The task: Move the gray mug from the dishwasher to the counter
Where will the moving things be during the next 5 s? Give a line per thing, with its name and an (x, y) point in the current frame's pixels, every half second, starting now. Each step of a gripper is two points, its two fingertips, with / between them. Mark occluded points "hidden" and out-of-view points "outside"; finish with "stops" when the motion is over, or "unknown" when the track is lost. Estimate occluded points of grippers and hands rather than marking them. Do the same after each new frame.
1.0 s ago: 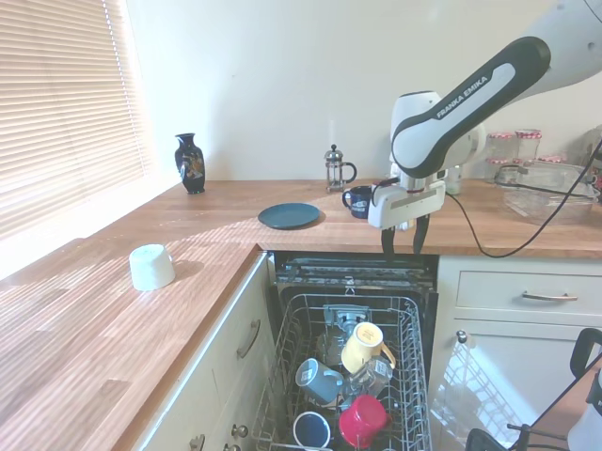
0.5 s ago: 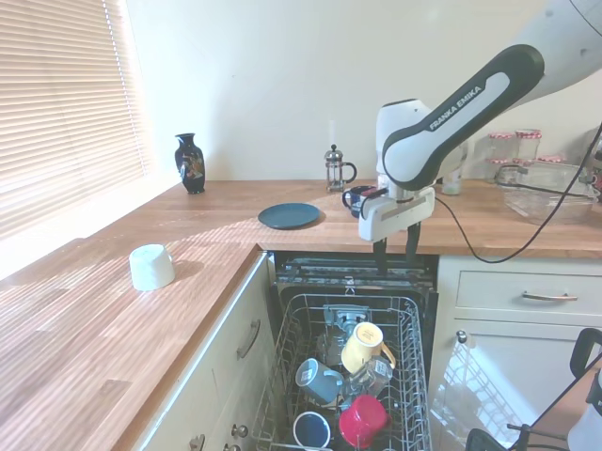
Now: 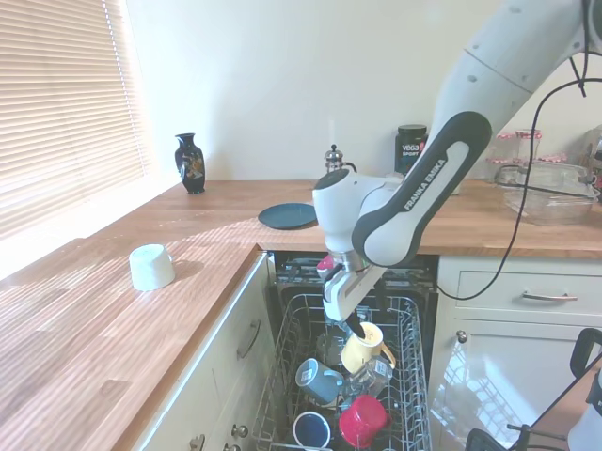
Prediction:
gray-blue mug: (320, 381) (320, 381) (320, 381) (320, 381) (320, 381) (320, 382) (321, 383) (321, 384) (312, 376) (307, 342) (303, 303)
robot gripper: (362, 337)/(384, 315) (335, 372)/(355, 343) (336, 395)/(345, 363) (343, 396)/(349, 365) (337, 394)/(343, 365) (341, 395)/(347, 371) (344, 397)/(350, 377) (346, 391)/(349, 379) (336, 383)/(338, 374) (330, 352)/(333, 344) (325, 314)/(331, 308)

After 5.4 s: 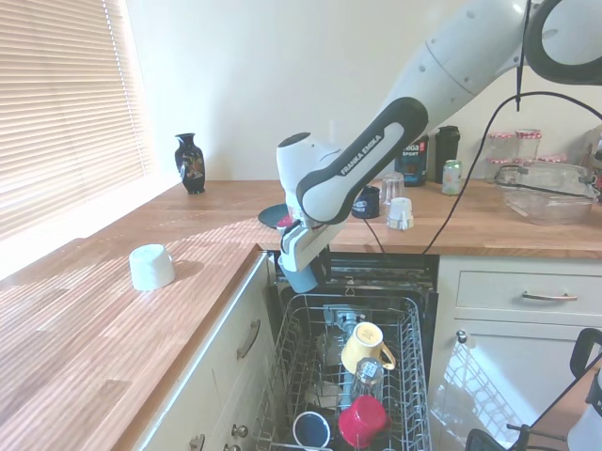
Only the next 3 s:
gray-blue mug: (300, 272) (318, 254) (335, 236) (353, 219) (354, 217) stops
robot gripper: (322, 285)/(328, 279) (336, 269)/(342, 264) (350, 254)/(356, 249) (364, 239)/(371, 234) (364, 238)/(370, 234) (364, 237)/(373, 232) (372, 242)/(391, 235)

